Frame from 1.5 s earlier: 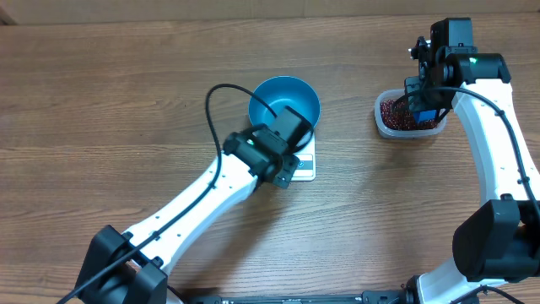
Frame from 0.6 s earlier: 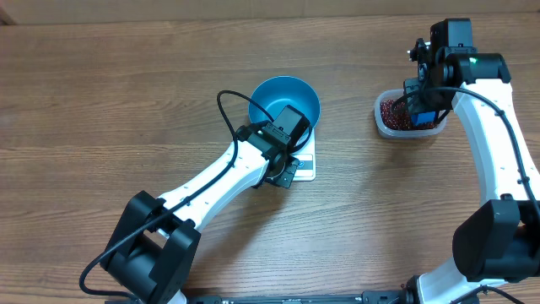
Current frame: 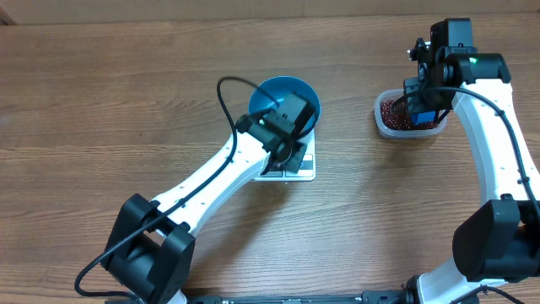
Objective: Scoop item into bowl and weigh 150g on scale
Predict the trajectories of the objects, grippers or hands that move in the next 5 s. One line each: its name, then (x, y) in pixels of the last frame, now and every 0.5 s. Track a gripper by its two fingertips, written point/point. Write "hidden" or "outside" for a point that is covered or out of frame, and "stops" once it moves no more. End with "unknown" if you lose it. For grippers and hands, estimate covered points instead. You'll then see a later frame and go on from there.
blue measuring scoop: (424, 113) (424, 113) (424, 113) (424, 111) (427, 107) (429, 102) stops
robot's left gripper: (284, 158)/(284, 158) (293, 116)/(293, 116) (247, 82)/(247, 82) (244, 82)/(249, 82) (247, 111)/(247, 111) (265, 161)/(265, 161) (266, 177)/(266, 177) (249, 176)/(263, 179) (244, 176)/(274, 185) (240, 174)/(279, 186) (240, 174)/(279, 186)
robot's right gripper: (419, 101)/(419, 101) (419, 101)/(419, 101) (419, 101)/(419, 101) (420, 103)/(420, 103) (428, 88)/(428, 88) stops

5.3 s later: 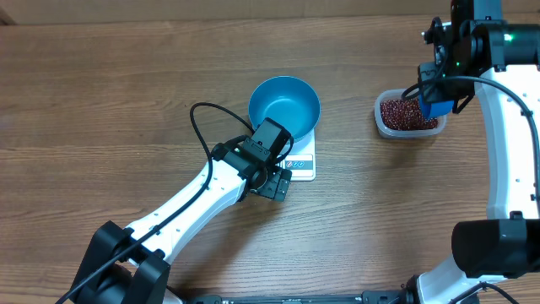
blue measuring scoop: (435, 104) (437, 110) (433, 111) (429, 111) (426, 112) (417, 115) (418, 115) (422, 113) (425, 111) (428, 109) (425, 105)
robot's right gripper: (433, 91)/(433, 91) (432, 99)/(432, 99) (427, 101)/(427, 101) (423, 101)/(423, 101) (415, 102)/(415, 102) (402, 107)/(403, 107) (409, 104)/(409, 104) (421, 106)/(421, 106) (435, 110)/(435, 110) (442, 108)/(442, 108) (441, 106)/(441, 106)

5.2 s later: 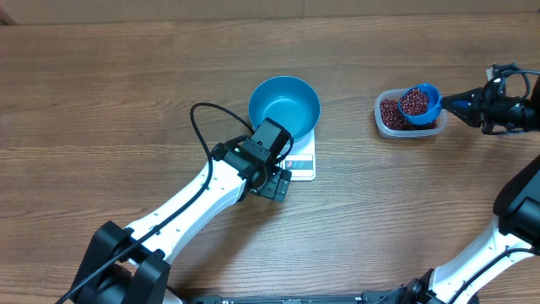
blue measuring scoop: (424, 104) (389, 89) (349, 79) (304, 89) (293, 83) (291, 88) (295, 81) (295, 79) (295, 79) stops
robot's right gripper: (441, 103)/(441, 103) (431, 82)/(431, 82) (365, 77)/(365, 77) (318, 83)/(318, 83) (304, 77)/(304, 77) (300, 81)/(300, 81) (301, 76)/(301, 76) (301, 76)/(301, 76) (301, 79)/(301, 79) stops

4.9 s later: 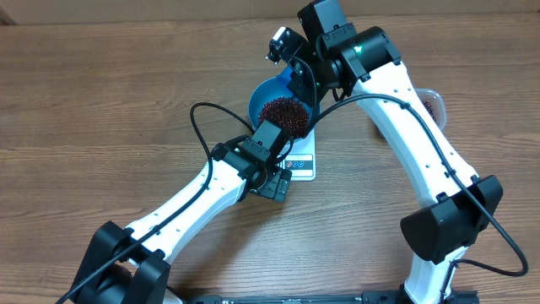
blue measuring scoop: (294, 83) (301, 82) (322, 78) (343, 75) (382, 81) (423, 87) (419, 94) (416, 105) (413, 113) stops
robot's right gripper: (298, 84)/(298, 84) (300, 84)/(300, 84) (300, 84)/(300, 84) (341, 70)/(341, 70) (405, 70)/(405, 70) (425, 77)/(425, 77) (419, 83)/(419, 83) (412, 97)/(412, 97) (405, 100)/(405, 100) (403, 101)/(403, 101) (411, 102)/(411, 102)

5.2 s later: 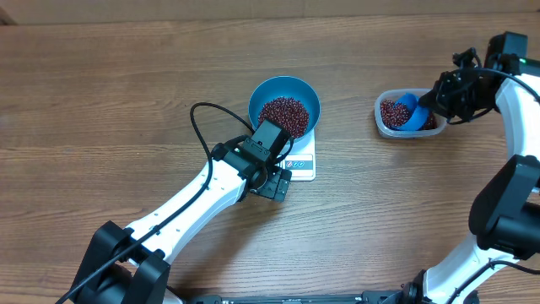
blue measuring scoop: (413, 111) (415, 109) (418, 100) (418, 101) (418, 101) (402, 90) (370, 84) (338, 78) (317, 79) (304, 81) (299, 82)
robot's right gripper: (419, 103)/(419, 103) (423, 102)/(423, 102) (429, 92)/(429, 92) (428, 93)/(428, 93) (428, 93)/(428, 93) (415, 84)/(415, 84) (397, 64)/(397, 64) (341, 65)/(341, 65) (320, 74)/(320, 74) (308, 80)/(308, 80) (304, 79)/(304, 79)

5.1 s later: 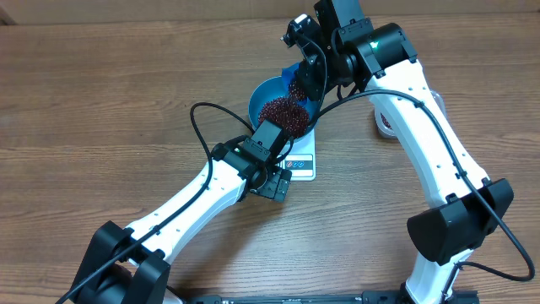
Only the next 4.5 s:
blue measuring scoop: (299, 82) (296, 80) (296, 80) (297, 82) (296, 81) (291, 80) (291, 82) (289, 82) stops

